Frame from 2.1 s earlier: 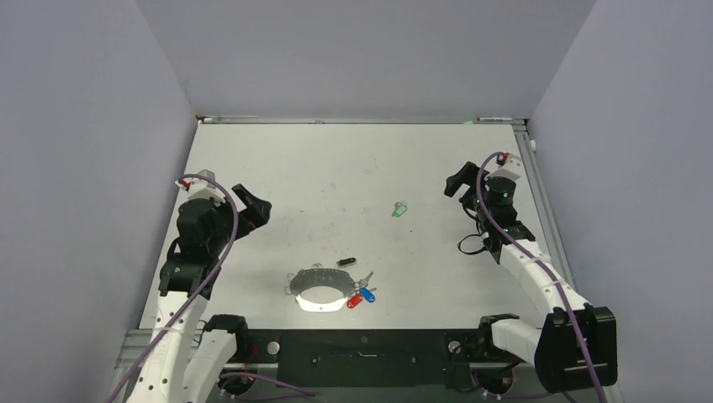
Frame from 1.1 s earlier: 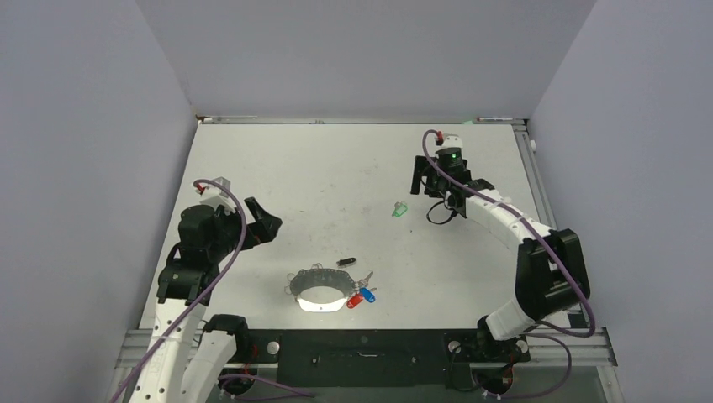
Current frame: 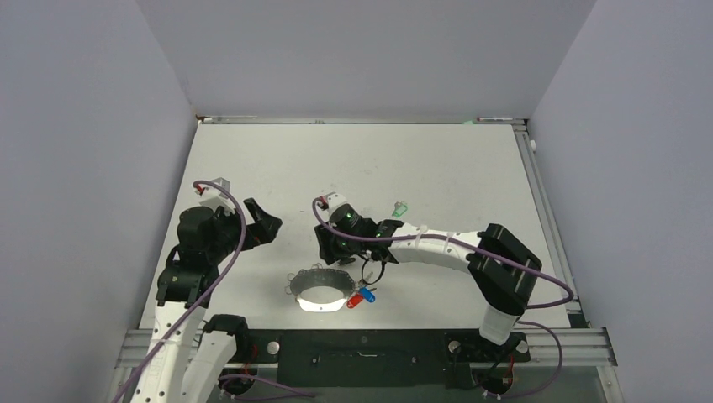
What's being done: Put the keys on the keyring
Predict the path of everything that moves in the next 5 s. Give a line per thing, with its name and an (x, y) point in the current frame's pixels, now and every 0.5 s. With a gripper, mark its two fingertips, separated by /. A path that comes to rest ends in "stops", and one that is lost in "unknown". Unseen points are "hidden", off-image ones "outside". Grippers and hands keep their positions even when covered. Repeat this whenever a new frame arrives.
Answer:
robot's right gripper: (323, 254)/(337, 247) (312, 262)/(323, 258) (313, 265)/(321, 262) stops

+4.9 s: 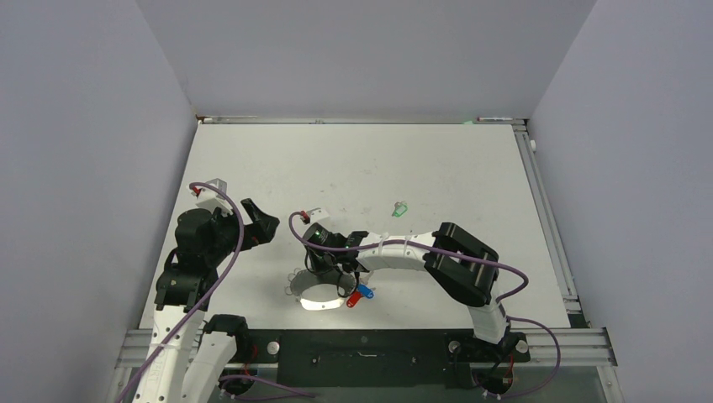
large metal keyring with tagged keys: (323, 288) (325, 287) (326, 285) (323, 274) (327, 268) (328, 244) (350, 224) (394, 221) (392, 228) stops
robot's left gripper: (248, 226)/(277, 220) (248, 227)/(277, 220) (248, 227)/(277, 220) (248, 227)/(277, 220) (252, 228)/(281, 222) (263, 225)/(289, 225) (273, 211)/(292, 216) (295, 201)/(313, 222) (314, 202)/(325, 225) (306, 214)/(319, 236) (300, 218)/(314, 239)
robot's right gripper: (314, 266)/(319, 263) (314, 264)/(320, 262) (317, 262)/(320, 261) (312, 248)/(317, 246) (323, 245)/(326, 244) (329, 240)/(332, 239) (354, 205)/(357, 206) (386, 204)/(387, 207) (385, 192)/(386, 195) (363, 226)/(388, 223) (361, 233)/(381, 229)

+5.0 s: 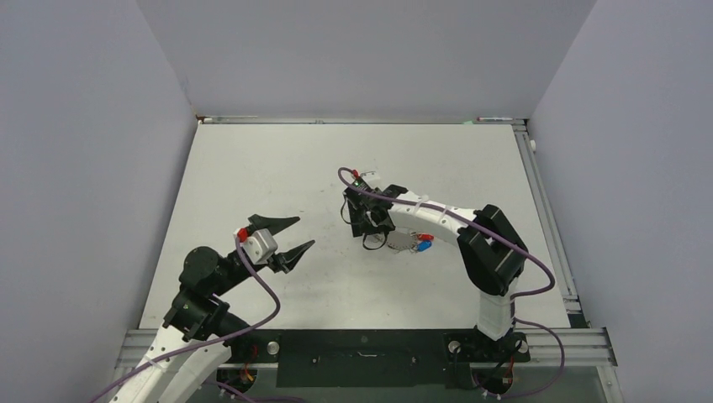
large metal keyring with tagged keys: (392, 228) (392, 228) (391, 230) (389, 230) (375, 230) (353, 234) (326, 231) (333, 237) (330, 233) (327, 234) (327, 228)
robot's left gripper: (300, 219)/(314, 239) (302, 222)/(315, 242) (303, 222)/(316, 242) (305, 225)/(317, 244) (309, 231)/(319, 250) (318, 230)/(325, 247) (326, 231)/(332, 243) (328, 223)/(333, 233) (326, 216)/(330, 225) (327, 216)/(332, 226) (326, 218)/(328, 220)
robot's right gripper: (361, 234)/(380, 230) (362, 238)/(375, 236) (364, 236)/(368, 235) (371, 237)/(374, 238) (366, 218)/(368, 220) (356, 211)/(357, 213) (338, 215)/(338, 218) (332, 217)/(332, 220) (331, 218)/(330, 221) (330, 216)/(329, 218) (327, 213)/(326, 216)

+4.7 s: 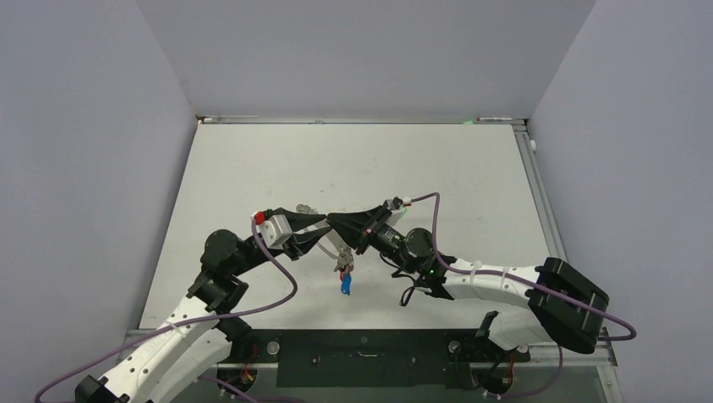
large metal keyring with tagged keys: (326, 235) (328, 223) (326, 229) (324, 236) (319, 239) (318, 245) stops
robot's left gripper: (327, 216)/(331, 226) (325, 218)/(326, 220) (323, 221)/(324, 223) (320, 222)/(321, 224) (318, 229)/(319, 231) (319, 236)/(320, 238) (321, 240)/(322, 241) (322, 241)/(323, 243) (323, 242)/(324, 244) (323, 242)/(324, 244) (312, 228)/(323, 250)
robot's right gripper: (327, 216)/(326, 219) (327, 213)/(326, 216) (334, 212)/(332, 217) (341, 199)/(346, 206) (342, 215)/(369, 191) (352, 257)/(358, 221) (338, 256)/(334, 226) (331, 247)/(328, 230) (328, 246)/(325, 232) (324, 245)/(323, 241) (325, 248)/(324, 244)

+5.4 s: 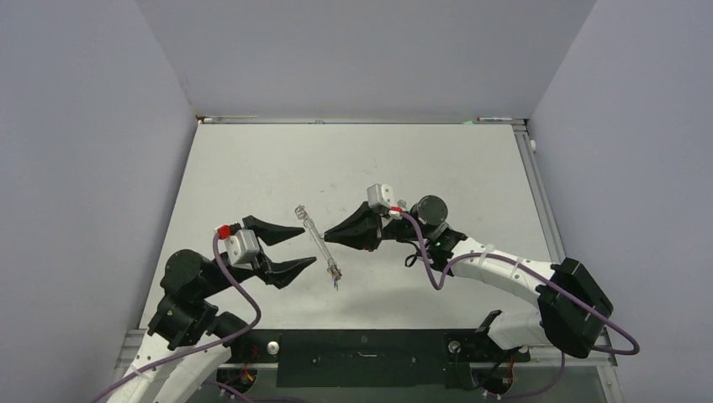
large metal keyring with tagged keys: (319, 243) (317, 248) (308, 258) (308, 259) (311, 258) (317, 251) (317, 248) (314, 246) (316, 251) (318, 252) (329, 249)
robot's left gripper: (304, 230)/(315, 255) (307, 244)/(311, 260) (308, 247)/(310, 256) (307, 249)/(308, 252) (308, 242)/(309, 245) (311, 240)/(312, 242) (313, 240)/(313, 242) (314, 240)/(314, 242) (314, 240)/(315, 242) (294, 228)/(305, 252) (303, 241)/(308, 257)
robot's right gripper: (324, 238)/(324, 233) (325, 241)/(324, 236) (310, 256)/(309, 252) (308, 252)/(307, 248) (314, 258)/(309, 240) (318, 244)/(315, 224) (323, 251)/(321, 237) (317, 250)/(315, 240) (315, 246)/(314, 242) (320, 251)/(319, 246) (329, 246)/(329, 241)

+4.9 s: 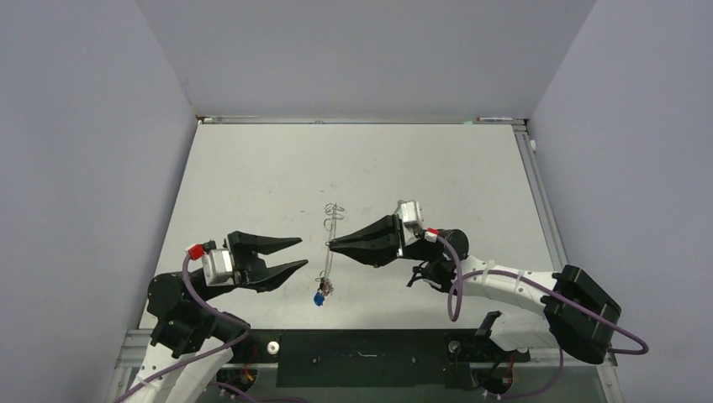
large metal keyring with tagged keys: (330, 248) (324, 255) (317, 266) (314, 263) (315, 256) (315, 257) (315, 259) (314, 260) (310, 257) (314, 256) (316, 256)
robot's left gripper: (301, 239)/(307, 257) (310, 247)/(312, 260) (313, 247)/(315, 261) (313, 250)/(315, 260) (314, 253)/(315, 256) (313, 247)/(314, 249) (314, 246)/(315, 248) (314, 244)/(315, 246) (314, 244)/(315, 247) (314, 244)/(314, 246) (307, 236)/(312, 254)
robot's right gripper: (331, 245)/(330, 240) (327, 252)/(326, 247) (318, 263)/(317, 258) (316, 262)/(315, 257) (313, 264)/(312, 259) (316, 275)/(314, 252) (318, 258)/(318, 241) (317, 259)/(317, 245) (313, 254)/(313, 245) stops

